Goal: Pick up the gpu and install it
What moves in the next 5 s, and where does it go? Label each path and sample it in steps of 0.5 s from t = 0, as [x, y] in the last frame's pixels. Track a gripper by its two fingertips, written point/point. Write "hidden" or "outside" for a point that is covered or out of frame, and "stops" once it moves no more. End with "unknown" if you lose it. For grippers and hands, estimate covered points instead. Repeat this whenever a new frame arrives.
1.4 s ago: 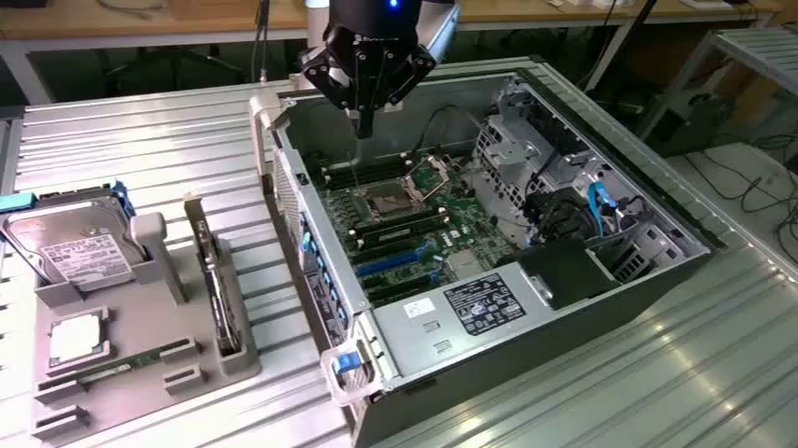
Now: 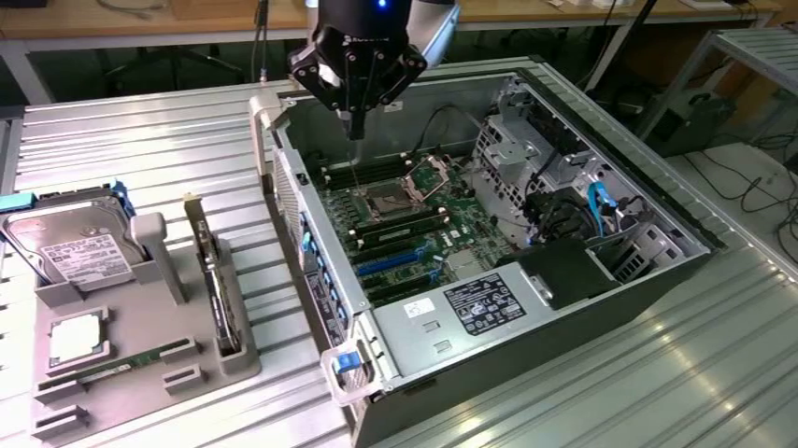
gripper: [355, 134]/[355, 134] [348, 135]/[347, 135] [343, 136]/[342, 136] [338, 136]/[337, 137] [332, 137]/[332, 137] [327, 138]/[327, 138] [322, 139]/[322, 139] [317, 140]/[317, 140] [311, 141]/[310, 141] [306, 142]/[305, 142] [301, 143]/[301, 143]

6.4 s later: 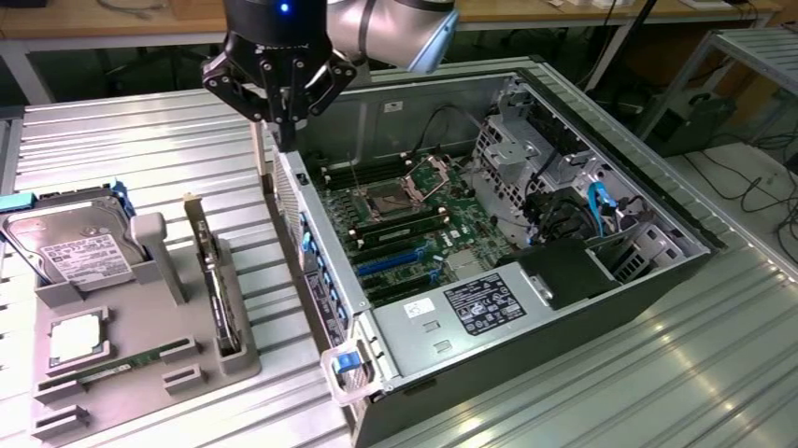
gripper: [289, 145]/[288, 145] [285, 146]/[284, 146] [280, 147]/[279, 147] [263, 151]/[262, 151] [210, 163]/[210, 163] [204, 165]/[203, 165] [198, 166]/[198, 166] [193, 168]/[192, 168] [185, 169]/[185, 170] [175, 172]/[174, 172] [168, 174]/[167, 174]

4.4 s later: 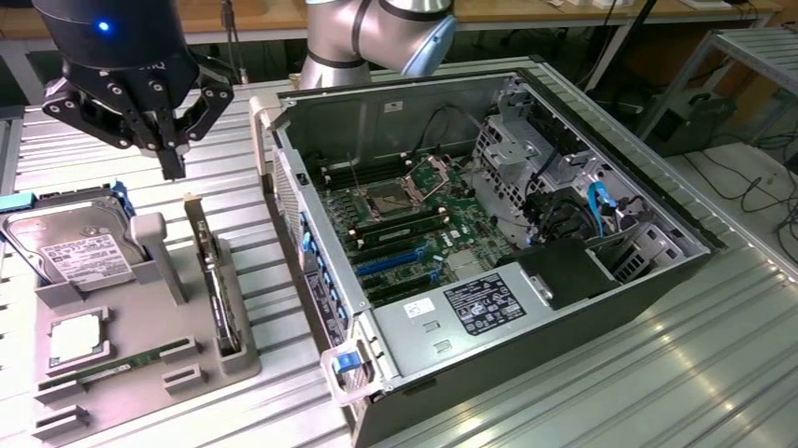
gripper: [176, 172]/[176, 172] [169, 173]/[168, 173] [165, 175]/[164, 175] [166, 183]/[165, 183] [169, 198]/[168, 198] [171, 209]/[170, 209] [171, 210]/[171, 210] [171, 210]/[171, 210] [172, 210]/[170, 210] [189, 207]/[152, 213] [203, 202]/[135, 213]

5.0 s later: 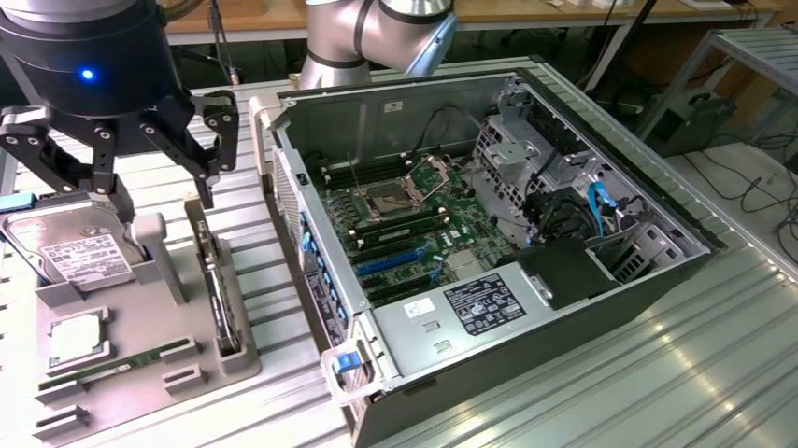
gripper: [203, 202]/[135, 213] [204, 204]/[132, 217] [207, 210]/[135, 224] [212, 213]/[142, 227] [217, 214]/[148, 228] [219, 218]/[151, 232] [221, 224]/[154, 238] [222, 227]/[156, 241] stops

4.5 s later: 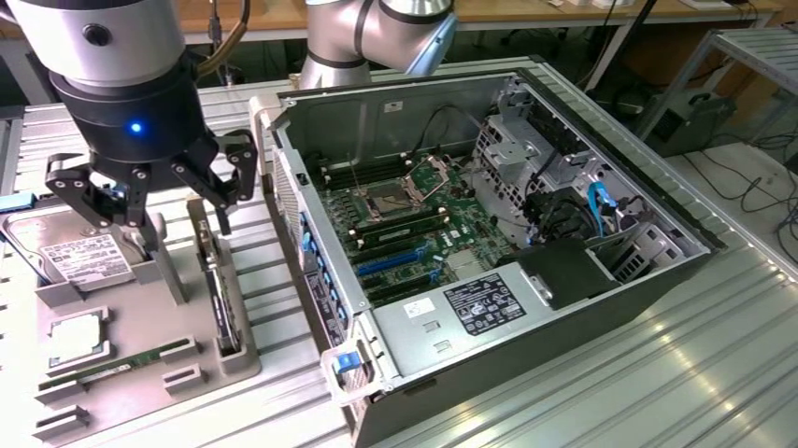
gripper: [223, 229]/[157, 243] [223, 231]/[158, 245] [224, 233]/[159, 248] [225, 236]/[161, 250] [225, 239]/[162, 253] [226, 242]/[163, 256] [227, 245]/[165, 259] [228, 249]/[166, 263] [229, 252]/[168, 266] [230, 255]/[169, 270] [231, 260]/[171, 274]

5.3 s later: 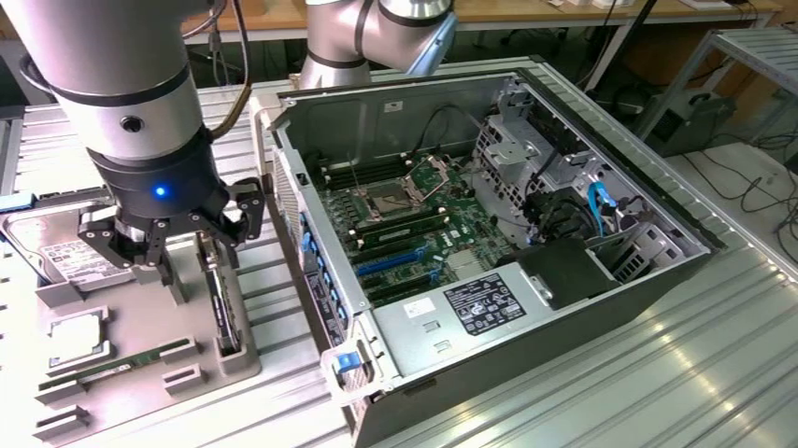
gripper: [232, 263]/[173, 278] [234, 271]/[175, 285] [235, 275]/[177, 289] [235, 275]/[179, 289] [235, 273]/[179, 287] [235, 274]/[180, 288] [236, 278]/[181, 293] [236, 280]/[182, 296] [237, 283]/[184, 299] [238, 287]/[186, 303] [240, 289]/[187, 305]

